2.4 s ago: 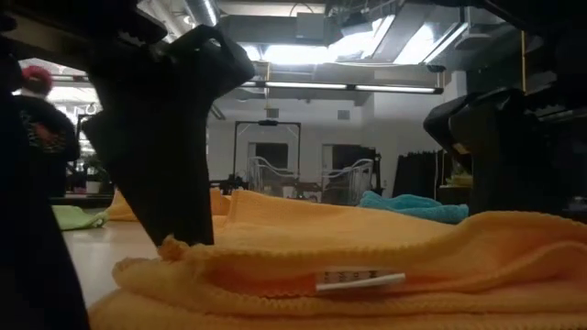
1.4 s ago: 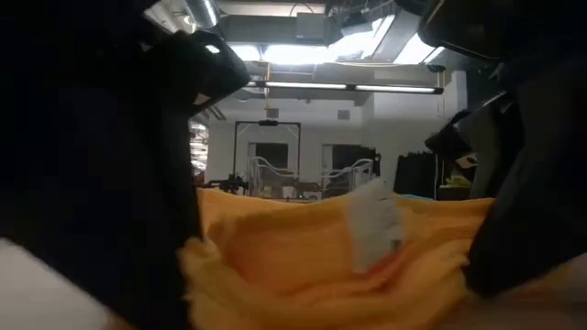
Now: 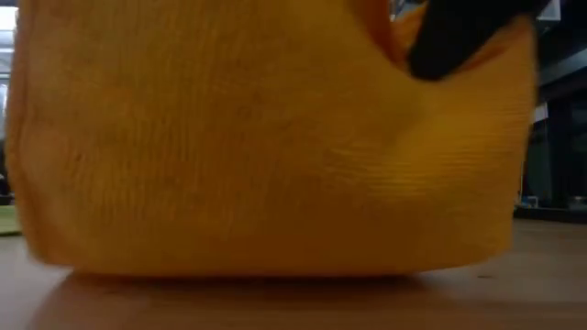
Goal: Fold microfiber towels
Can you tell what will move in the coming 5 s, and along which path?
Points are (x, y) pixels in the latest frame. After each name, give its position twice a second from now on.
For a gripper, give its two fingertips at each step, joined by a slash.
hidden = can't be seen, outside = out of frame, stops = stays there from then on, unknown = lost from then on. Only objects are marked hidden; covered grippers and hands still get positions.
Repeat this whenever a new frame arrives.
orange microfiber towel: (271, 138) (228, 183) (200, 213) (190, 222) (190, 227) (193, 231) (214, 229) (269, 223) (360, 218) (420, 216) (420, 216)
robot's left gripper: outside (126, 87)/(126, 87) (83, 173)/(83, 173) (91, 182)/(86, 184) (106, 108)/(94, 107) outside outside outside outside outside (232, 3)/outside
robot's right gripper: (425, 85)/(424, 88) (341, 167)/(342, 168) (303, 173)/(305, 174) (283, 167)/(297, 173) (233, 73)/(257, 101) (270, 3)/(282, 64) (174, 138)/(207, 157) (246, 264)/(262, 250) (360, 243)/(351, 231) (477, 149)/(467, 155) (490, 126)/(491, 140)

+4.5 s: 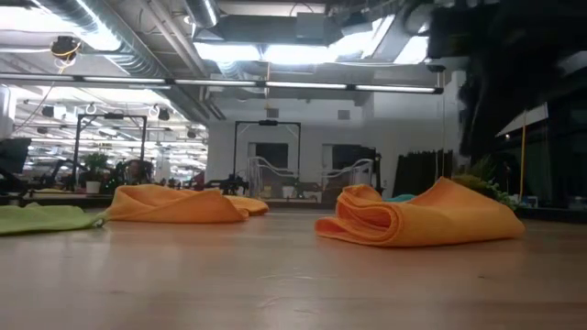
robot's left gripper: outside (232, 3)/outside (370, 59)/(380, 50) (351, 119)/(352, 114) (315, 108)/(315, 104) (351, 118)/(352, 114) (380, 153)/(386, 149) (375, 169)/(378, 170) (379, 199)/(383, 203) (368, 215)/(371, 220) (372, 222)/(372, 222)
robot's right gripper: (477, 149)/(467, 155) (490, 126)/(491, 140) (471, 125)/(476, 138) (465, 146)/(476, 153) (454, 151)/(468, 157) (452, 152)/(467, 158) (453, 158)/(461, 162) (451, 204)/(450, 205) (455, 227)/(452, 223) (455, 226)/(453, 224) (462, 229)/(461, 229)

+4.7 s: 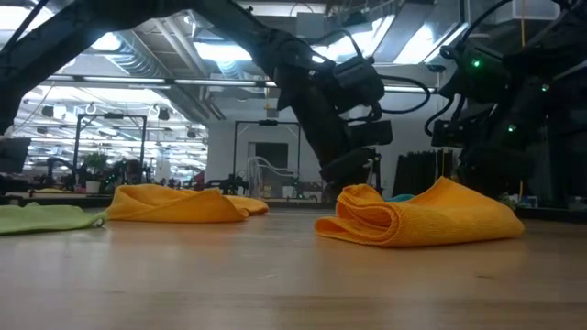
teal microfiber towel: (413, 209) (408, 201) (404, 193) (399, 185) (394, 179) (396, 162) (404, 137) (414, 118) (389, 127) (400, 121) (409, 137)
robot's left gripper: (369, 217)/(371, 223) (364, 219)/(364, 219) (355, 169)/(355, 169) (353, 169)/(353, 169) (355, 163)/(355, 163) (361, 116)/(361, 116) (383, 74)/(383, 74) (406, 49)/(406, 49) (399, 61)/(399, 61) (399, 56)/(399, 56) (412, 41)/(412, 41)
robot's right gripper: (455, 227)/(453, 225) (470, 226)/(470, 227) (439, 160)/(439, 160) (446, 169)/(447, 169) (445, 163)/(445, 163) (425, 114)/(425, 114) (480, 102)/(479, 102) (496, 99)/(496, 99) (432, 96)/(432, 97) (454, 82)/(454, 82) (499, 106)/(499, 107)

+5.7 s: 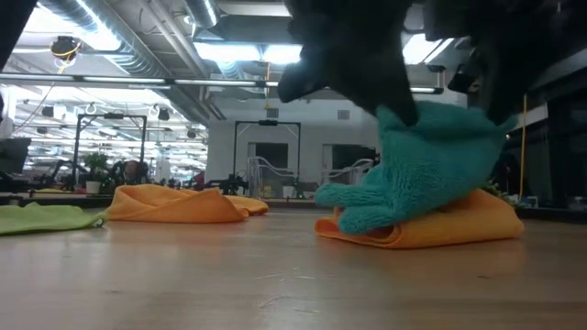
teal microfiber towel: (417, 167) (390, 186) (387, 200) (386, 198) (386, 197) (385, 196) (385, 196) (373, 205) stops
robot's left gripper: (407, 124)/(407, 124) (358, 153)/(358, 153) (355, 193)/(360, 192) (351, 167)/(365, 164) (325, 135)/(337, 131) (330, 132)/(343, 128) (297, 38)/(307, 29) (289, 25)/(299, 16) (285, 27)/(295, 19) (310, 5)/outside (379, 63)/(398, 49)
robot's right gripper: (492, 128)/(492, 128) (429, 160)/(428, 160) (430, 167)/(423, 169) (413, 136)/(404, 144) (408, 103)/(405, 116) (422, 80)/(415, 99) (384, 125)/(383, 136) (358, 186)/(353, 194) (336, 62)/(333, 82) (462, 74)/(439, 94) (505, 141)/(463, 137)

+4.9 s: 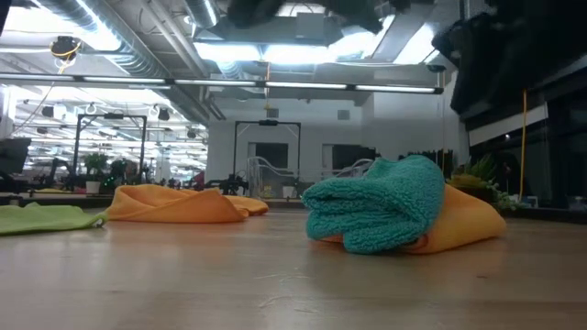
orange microfiber towel: (411, 220) (411, 221) (411, 221) (411, 222) (411, 222) (410, 224) (388, 212) (379, 206) stops
teal microfiber towel: (374, 205) (374, 205) (373, 205) (372, 205) (370, 206) (369, 208) (342, 178) (332, 165) (332, 162) (331, 164) (327, 174)
robot's left gripper: (386, 29)/(406, 12) (341, 166)/(358, 161) (329, 171)/(347, 167) (327, 174)/(345, 170) (322, 172)/(340, 168) (326, 91)/(344, 80) (315, 48)/(332, 36) stops
robot's right gripper: (496, 112)/(459, 117) (494, 158)/(446, 146) (462, 214)/(402, 178) (425, 213)/(374, 176) (411, 216)/(365, 180) (402, 235)/(373, 212) (362, 190)/(360, 188) (372, 178)/(367, 174) (353, 168)/(347, 161) (346, 174)/(341, 168) (345, 177)/(335, 162)

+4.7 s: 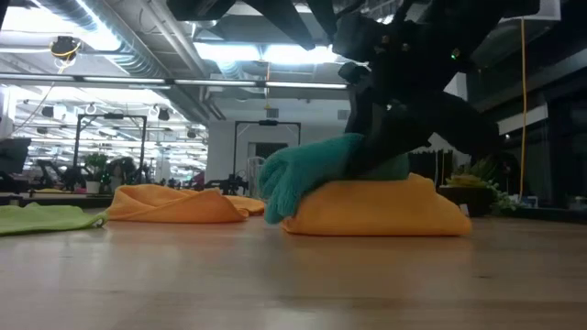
teal microfiber towel: (328, 171) (326, 175) (316, 157) (294, 112) (298, 153) (299, 173) (305, 182) (313, 193) stops
robot's left gripper: (314, 45)/(331, 33) (314, 46)/(331, 33) (290, 2)/outside outside outside outside outside outside outside outside outside
robot's right gripper: (346, 178)/(337, 166) (344, 181)/(335, 170) (332, 162)/(331, 160) (293, 93)/(293, 92) (299, 155)/(299, 155) (303, 167)/(303, 164) (303, 168)/(303, 164) (321, 170)/(316, 162) (312, 119)/(311, 123) (312, 163)/(309, 163) (310, 188)/(307, 184)

